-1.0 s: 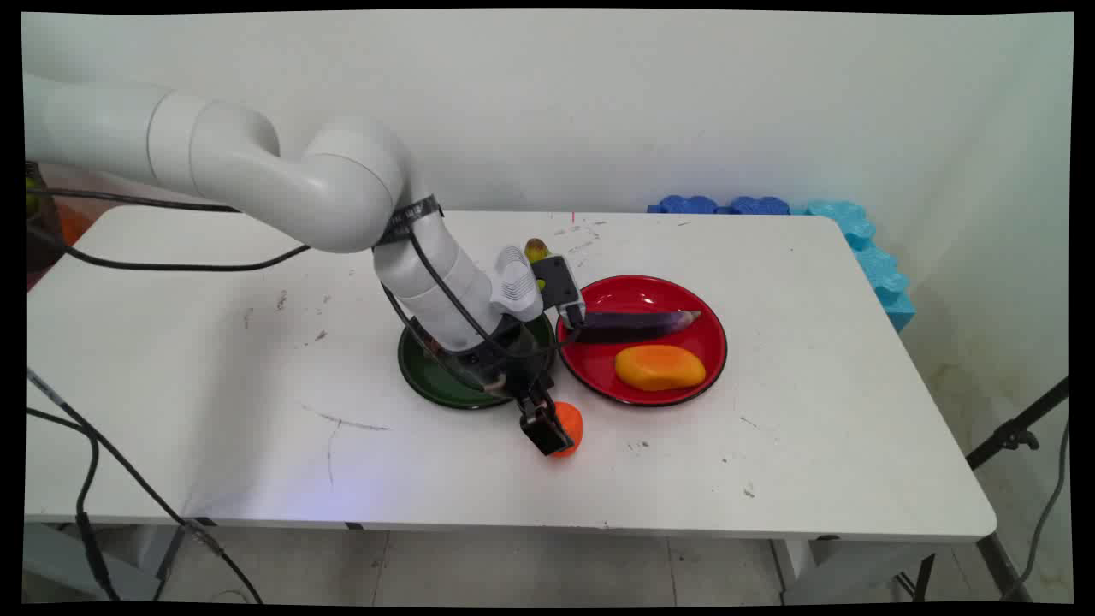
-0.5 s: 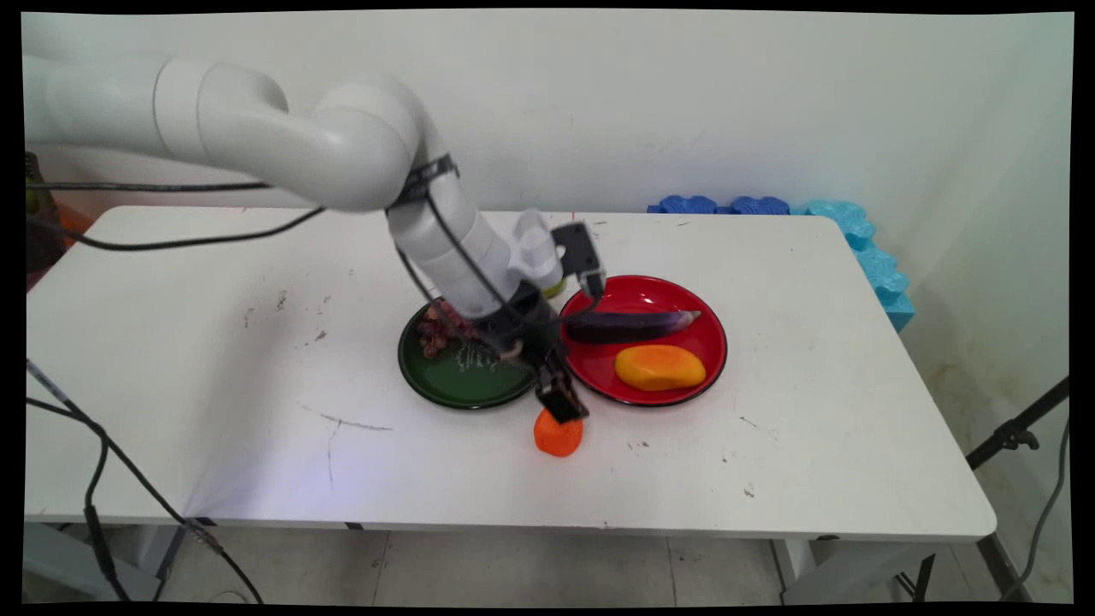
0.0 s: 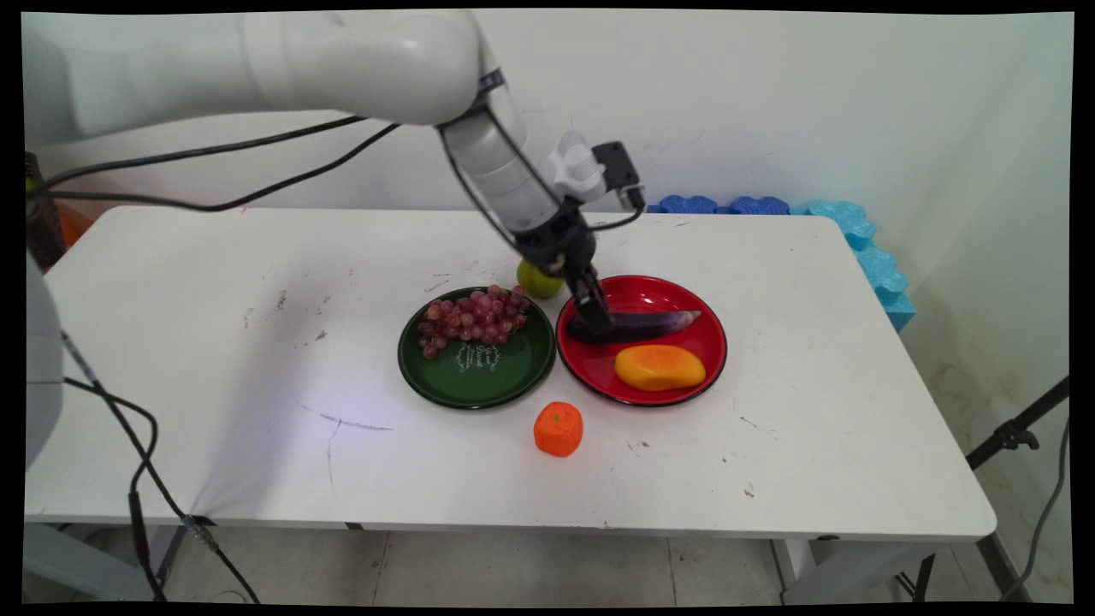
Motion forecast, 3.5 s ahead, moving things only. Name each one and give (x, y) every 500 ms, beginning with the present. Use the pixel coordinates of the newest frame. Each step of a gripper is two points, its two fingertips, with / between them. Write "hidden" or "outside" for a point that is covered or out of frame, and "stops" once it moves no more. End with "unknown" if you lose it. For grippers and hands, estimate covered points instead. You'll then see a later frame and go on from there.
purple eggplant: (630, 327) (630, 327) (630, 327) (642, 300) (645, 287) (622, 329) (589, 416) (582, 458)
black robot gripper: (602, 332)/(599, 311) (623, 326)/(618, 305) (627, 333)/(624, 315) (640, 307)/(636, 291) (642, 294)/(637, 277) (614, 338)/(610, 320) (577, 429)/(575, 411) (569, 473)/(569, 452)

